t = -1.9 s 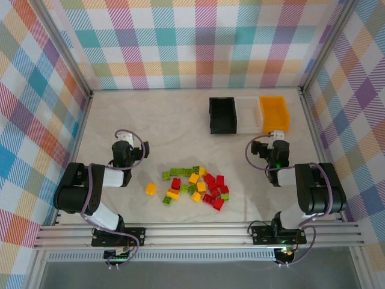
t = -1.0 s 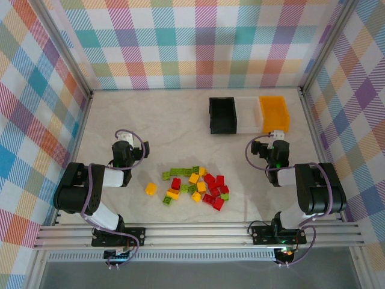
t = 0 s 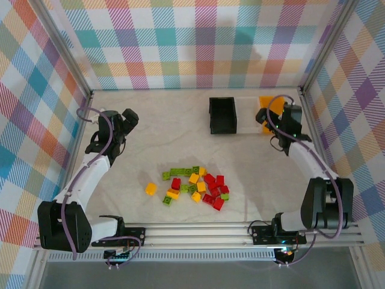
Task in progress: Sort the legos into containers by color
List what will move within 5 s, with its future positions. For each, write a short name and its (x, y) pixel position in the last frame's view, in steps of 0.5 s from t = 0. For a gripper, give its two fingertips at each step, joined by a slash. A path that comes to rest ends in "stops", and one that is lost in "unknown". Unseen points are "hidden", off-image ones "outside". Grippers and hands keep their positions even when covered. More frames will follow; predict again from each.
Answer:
black bin: (223, 116) (223, 116) (217, 116) (191, 127) (176, 134) stops
white bin: (248, 115) (248, 115) (243, 116) (218, 127) (203, 133) stops
orange bin: (274, 114) (274, 114) (269, 117) (244, 126) (230, 132) stops
robot's left gripper: (116, 130)/(130, 115) (134, 133)/(148, 119) (138, 141)/(154, 129) (133, 149)/(149, 137) (131, 154)/(147, 142) (136, 162)/(152, 153) (137, 190)/(154, 186) (143, 189)/(159, 186) (147, 171)/(163, 167) (150, 171)/(156, 170) (166, 132)/(172, 130)
robot's right gripper: (261, 114)/(278, 124) (235, 115)/(250, 119) (230, 119)/(236, 120) (202, 131)/(205, 131) (186, 139)/(190, 139) (184, 140)/(200, 139) (201, 150)/(218, 150) (208, 147)/(225, 147) (210, 146)/(227, 147) (214, 145)/(231, 147) (220, 153)/(237, 155)

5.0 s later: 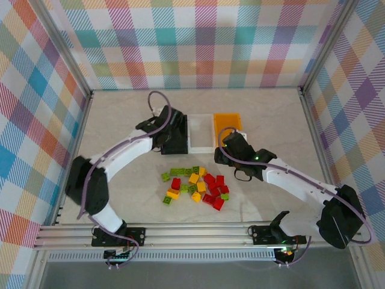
red lego brick: (220, 180) (220, 180) (220, 180) hidden hidden (221, 137) stops
robot's left gripper: (165, 132)/(172, 131) (168, 131)/(183, 129) (159, 144)/(181, 140) (146, 165)/(167, 160) (145, 165)/(167, 160) (141, 168)/(162, 163) (137, 173)/(159, 167) (137, 173)/(159, 167) (136, 175)/(158, 169) stops
robot's right gripper: (220, 153)/(236, 155) (222, 162)/(239, 164) (214, 174)/(228, 175) (223, 181)/(233, 182) (227, 173)/(232, 174) (223, 131)/(229, 133) (210, 144)/(225, 144) (199, 171)/(214, 169) (205, 171)/(216, 169) (208, 172)/(218, 171) (210, 169)/(216, 169)

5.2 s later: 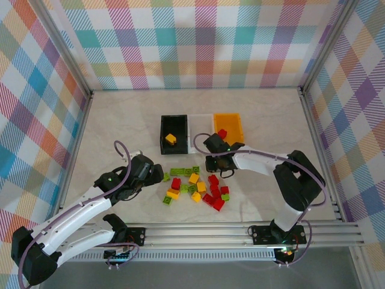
green lego brick: (167, 200) (167, 200) (167, 200) (167, 200) hidden hidden hidden hidden (207, 142) stops
robot's left gripper: (135, 176)/(157, 170) (135, 177)/(157, 172) (141, 181)/(162, 177) (160, 197)/(179, 200) (161, 201)/(172, 204) (166, 192)/(172, 193) (194, 142)/(200, 142) (198, 133)/(213, 132) (174, 140)/(196, 139) (149, 171)/(171, 168) (145, 176)/(167, 172)
robot's right gripper: (210, 167)/(216, 166) (177, 136)/(183, 135) (166, 132)/(179, 131) (188, 144)/(203, 143) (194, 143)/(210, 142) (201, 147)/(217, 147) (216, 160)/(231, 161) (214, 169)/(230, 170) (207, 182)/(219, 180) (211, 174)/(217, 173) (223, 127)/(229, 128)

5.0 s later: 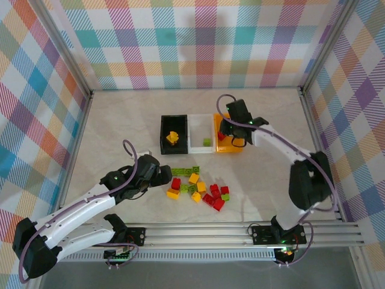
red lego brick: (176, 184) (176, 184) hidden (175, 186) hidden hidden hidden hidden hidden (223, 143) (223, 143)
green lego brick: (196, 170) (196, 170) (196, 170) (196, 170) (196, 170) (196, 170) (196, 170) (196, 170) (196, 170) (199, 171) (207, 176)
robot's left gripper: (145, 176)/(167, 172) (146, 179)/(167, 176) (164, 180)/(181, 182) (173, 179)/(183, 181) (167, 184)/(177, 186) (173, 179)/(180, 180) (215, 136)/(222, 137) (221, 125)/(236, 127) (189, 133)/(212, 134) (147, 168)/(170, 166) (142, 168)/(165, 166)
robot's right gripper: (223, 128)/(229, 129) (217, 125)/(232, 128) (218, 144)/(234, 146) (219, 141)/(234, 143) (219, 141)/(235, 143) (222, 143)/(238, 145) (231, 158)/(247, 162) (232, 166)/(248, 169) (216, 180)/(231, 179) (197, 167)/(210, 168) (209, 169)/(219, 170)

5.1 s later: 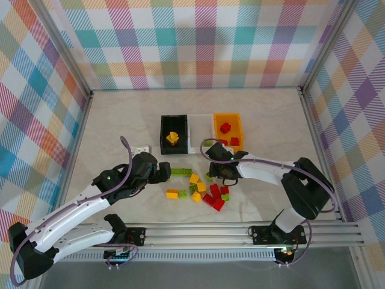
green lego brick: (209, 176) (210, 179) hidden hidden hidden hidden (196, 129) hidden hidden hidden hidden
yellow lego brick: (172, 194) (172, 194) (172, 194) (172, 194) hidden hidden hidden hidden hidden (179, 135) (180, 134)
robot's left gripper: (143, 169)/(165, 167) (142, 170)/(165, 168) (142, 172)/(165, 170) (141, 173)/(164, 172) (147, 178)/(170, 178) (164, 190)/(181, 193) (166, 194)/(176, 196) (164, 162)/(174, 161) (172, 133)/(182, 132) (173, 130)/(195, 127) (145, 165)/(166, 161)
robot's right gripper: (214, 171)/(226, 172) (206, 175)/(221, 175) (212, 177)/(219, 177) (202, 136)/(209, 136) (194, 128)/(209, 128) (207, 144)/(223, 144) (210, 142)/(226, 143) (213, 148)/(229, 149) (217, 157)/(233, 158) (215, 170)/(231, 171) (190, 178)/(206, 176)

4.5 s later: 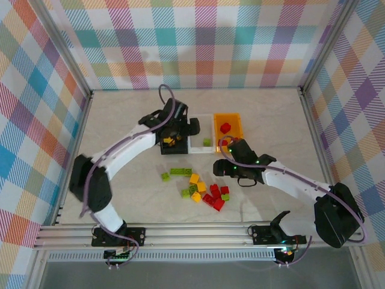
yellow lego brick: (194, 178) hidden hidden hidden hidden (178, 142) (179, 141) (179, 141) hidden (179, 141) (179, 141)
green lego brick: (165, 177) (165, 177) (165, 177) (165, 177) (165, 177) (165, 177) hidden hidden hidden hidden (206, 128)
robot's left gripper: (174, 130)/(195, 127) (146, 164)/(168, 160) (139, 172)/(161, 167) (138, 172)/(160, 167) (136, 178)/(158, 172) (144, 181)/(165, 176) (159, 179)/(172, 177) (160, 176)/(166, 175) (178, 150)/(184, 149) (199, 134)/(209, 134) (192, 134)/(214, 134)
robot's right gripper: (216, 170)/(231, 170) (191, 177)/(206, 175) (195, 179)/(205, 177) (199, 174)/(206, 173) (172, 141)/(178, 140) (168, 135)/(182, 134) (188, 141)/(203, 139) (193, 143)/(208, 142) (211, 154)/(227, 155) (224, 166)/(240, 168) (215, 177)/(231, 177)

